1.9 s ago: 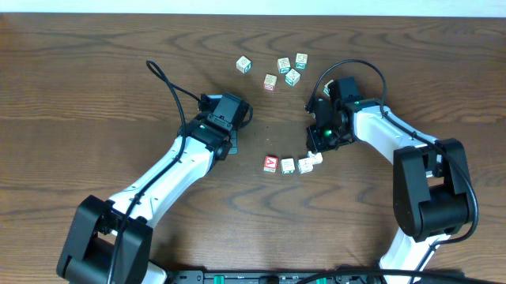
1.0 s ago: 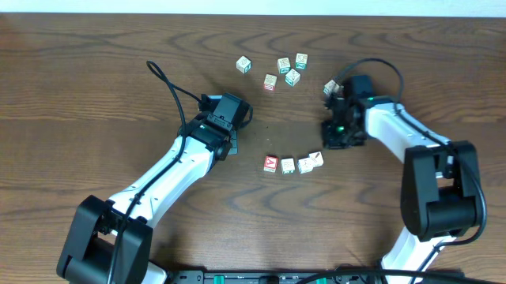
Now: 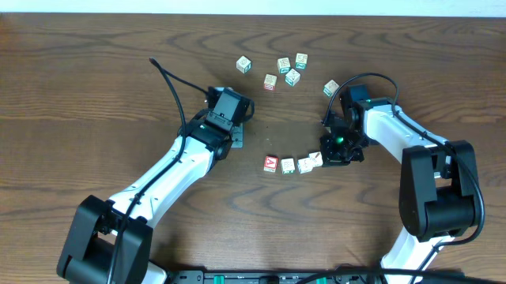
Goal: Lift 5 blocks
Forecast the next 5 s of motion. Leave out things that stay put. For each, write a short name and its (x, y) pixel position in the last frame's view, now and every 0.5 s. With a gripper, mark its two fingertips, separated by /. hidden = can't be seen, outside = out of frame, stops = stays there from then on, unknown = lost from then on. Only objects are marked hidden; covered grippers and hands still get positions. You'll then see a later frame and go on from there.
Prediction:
robot's left gripper: (214, 125)/(227, 126) (206, 100)/(232, 102) (217, 100)/(228, 101) (216, 88)/(243, 94) (207, 74)/(234, 79) (213, 61)/(240, 66) (223, 60)/(249, 68) (229, 57)/(254, 68) (231, 54)/(251, 65) (234, 58)/(247, 65) (233, 68)/(240, 72)
robot's right gripper: (323, 165)/(323, 165) (317, 168)/(317, 168) (322, 164)/(322, 164) (322, 152)/(322, 152) (316, 147)/(316, 147) (310, 152)/(310, 152) (304, 155)/(304, 155) (309, 149)/(309, 149) (317, 147)/(317, 147) stops

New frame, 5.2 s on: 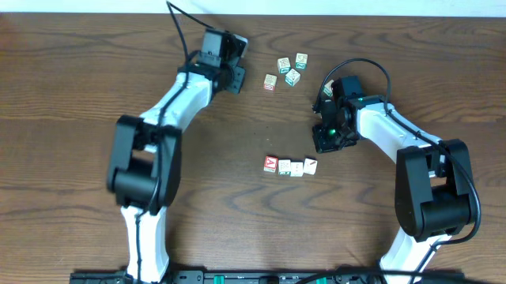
robot's left gripper: (228, 70)/(236, 74) (203, 101)/(213, 104) (218, 136)/(226, 139) (226, 156)/(234, 159) (244, 160)/(252, 163) (245, 161)/(254, 164) (242, 158)/(260, 164) (245, 138)/(258, 142) (246, 117)/(247, 117) (245, 124)/(246, 124) (246, 124)/(247, 124)
robot's right gripper: (318, 147)/(318, 147) (336, 164)/(336, 164) (320, 169)/(320, 169) (316, 166)/(316, 166) (325, 163)/(325, 163) (335, 159)/(335, 159) (335, 158)/(335, 158) (336, 157)/(336, 157) (331, 155)/(331, 155) (314, 158)/(314, 158) (312, 156)/(312, 156)

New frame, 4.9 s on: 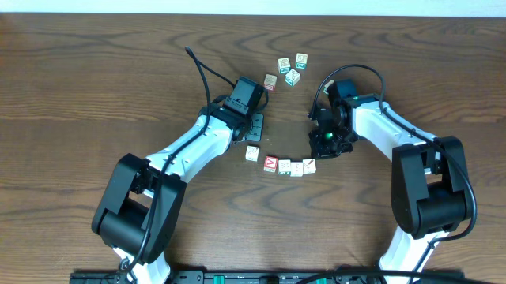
robot's left gripper: (246, 124)/(247, 124) (247, 121)/(248, 122) (250, 131)/(251, 132) (251, 138)/(252, 138) (251, 139)/(252, 139) (251, 139)/(252, 139) (250, 142)/(252, 143) (254, 146)/(255, 146) (234, 143)/(235, 143) (232, 154)/(233, 154) (240, 158)/(241, 159)
robot's right gripper: (313, 156)/(313, 156) (312, 155)/(312, 155) (312, 154)/(312, 154) (313, 156)/(313, 156) (316, 161)/(316, 161) (311, 165)/(311, 165) stops

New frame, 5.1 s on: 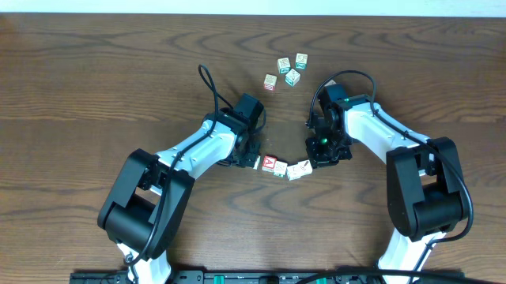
white block with green side: (280, 169) (279, 169) (282, 176) (283, 179) (283, 179) (282, 179) stops
white picture block: (293, 172) (293, 173) (294, 182) (295, 185) (295, 185) (293, 185) (292, 183) stops
white block with teal side: (253, 162) (255, 162) (261, 165) (263, 166) (263, 166) (262, 166) stops
robot's left gripper: (241, 159)/(242, 159) (245, 164)/(246, 165) (252, 169)/(253, 170) (244, 165)/(246, 165) (209, 149)/(210, 150) (204, 149)/(205, 149) (212, 150)/(213, 151) (234, 156)/(235, 156) (234, 155)/(235, 156) (237, 157)/(238, 157) (244, 162)/(245, 162)
robot's right gripper: (314, 166)/(314, 166) (311, 172)/(311, 172) (310, 175)/(310, 175) (325, 177)/(325, 177) (321, 197)/(321, 197) (298, 198)/(298, 198) (294, 196)/(294, 196) (296, 195)/(296, 195) (299, 194)/(299, 194) (302, 182)/(302, 182) (300, 183)/(300, 183)

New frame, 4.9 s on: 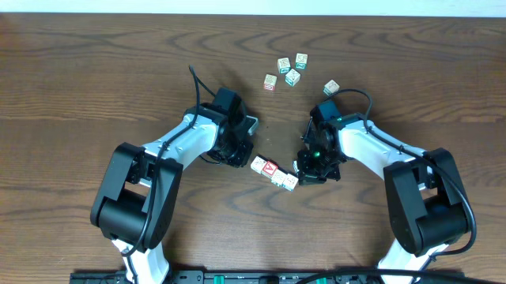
white picture block: (290, 182) (290, 182) (290, 182) (290, 182) (286, 183) (285, 181) (285, 173) (286, 167) stops
robot's left gripper: (244, 161)/(245, 162) (243, 164)/(244, 164) (243, 164)/(244, 164) (243, 164)/(244, 165) (245, 167)/(246, 167) (243, 168)/(244, 169) (241, 170)/(242, 171) (240, 170)/(243, 172) (239, 169)/(246, 173) (235, 166)/(244, 172) (229, 162)/(243, 171)
robot's right gripper: (301, 183)/(301, 183) (301, 184)/(301, 184) (301, 185)/(301, 185) (299, 191)/(299, 191) (293, 188)/(293, 188) (291, 186)/(291, 186) (292, 178)/(292, 178) (293, 167)/(293, 167) (298, 168)/(298, 168) stops

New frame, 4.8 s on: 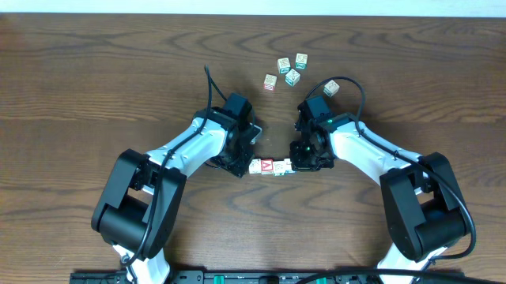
white block with hammer picture: hidden (300, 151) (300, 151) (300, 151) (300, 151) (300, 151) (300, 151) (302, 155) (303, 157) (304, 160) (304, 162)
robot's left gripper: (231, 163)/(244, 172) (220, 158)/(234, 167) (220, 154)/(235, 163) (221, 150)/(236, 157) (218, 148)/(232, 154) (198, 143)/(199, 143) (194, 129)/(195, 129) stops
robot's right gripper: (298, 168)/(298, 168) (305, 171)/(305, 171) (325, 159)/(325, 159) (325, 139)/(325, 139) (304, 132)/(304, 132) (293, 133)/(293, 133) (291, 141)/(291, 141) (295, 144)/(295, 144) (301, 145)/(301, 145) (304, 148)/(304, 148) (304, 151)/(304, 151)

